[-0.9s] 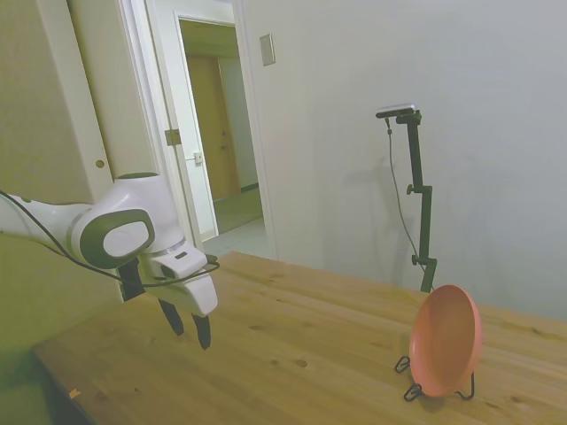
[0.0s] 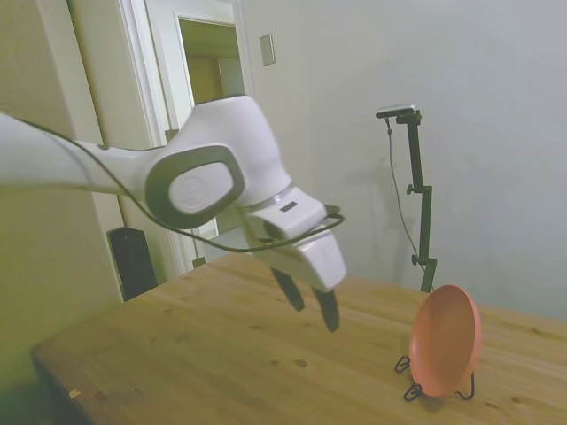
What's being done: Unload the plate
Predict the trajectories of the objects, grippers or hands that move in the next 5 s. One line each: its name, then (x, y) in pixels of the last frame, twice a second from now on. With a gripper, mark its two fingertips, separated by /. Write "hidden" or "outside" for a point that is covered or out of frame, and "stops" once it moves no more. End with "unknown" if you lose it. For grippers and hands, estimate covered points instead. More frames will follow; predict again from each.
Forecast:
orange plate: (446, 341) (446, 341) (446, 341) (446, 341) (446, 341) (446, 341) (447, 340) (448, 338) (423, 299) (354, 291) (305, 338)
gripper: (324, 327)/(294, 308) (386, 298)/(346, 286) (488, 295)/(435, 290) (515, 299)/(458, 301) (508, 313)/(454, 317) (505, 317)/(455, 321) (507, 319)/(457, 324) (484, 320)/(479, 321) (475, 300)/(475, 300) (380, 267)/(380, 267) (333, 357)/(333, 357)

